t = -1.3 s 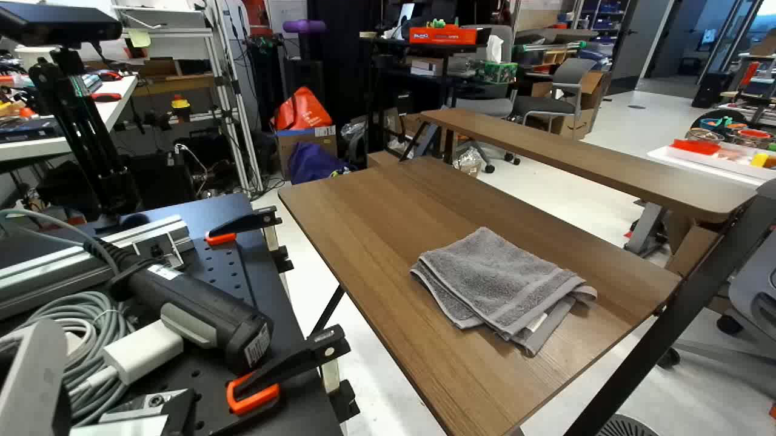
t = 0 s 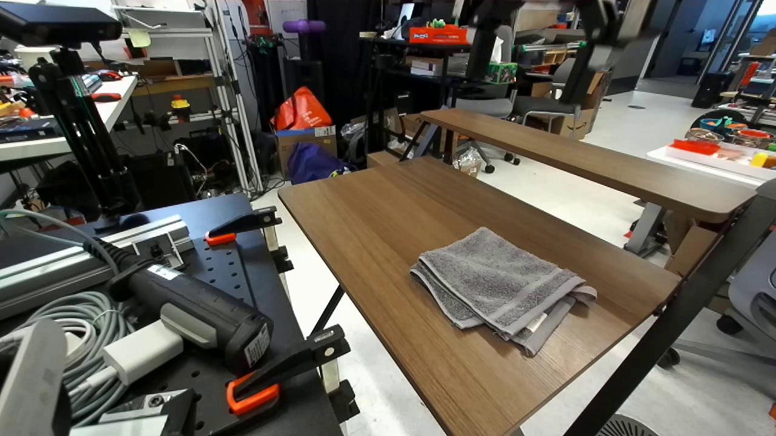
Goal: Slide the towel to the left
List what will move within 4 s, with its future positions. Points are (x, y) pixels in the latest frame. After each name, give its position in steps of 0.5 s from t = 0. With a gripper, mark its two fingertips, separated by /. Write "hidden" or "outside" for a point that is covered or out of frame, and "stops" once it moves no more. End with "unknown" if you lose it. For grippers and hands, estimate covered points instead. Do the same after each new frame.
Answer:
grey folded towel: (501, 287) (501, 287) (501, 287) (501, 287) (500, 285) (480, 265) (453, 238) (434, 222) (426, 217)
gripper: (568, 106)/(479, 82) (520, 230)/(459, 188) (523, 287)/(471, 243) (535, 297)/(487, 257) (540, 299)/(494, 263) (521, 279)/(477, 249) (489, 246)/(449, 226) (465, 226)/(429, 209) (459, 202)/(422, 188)

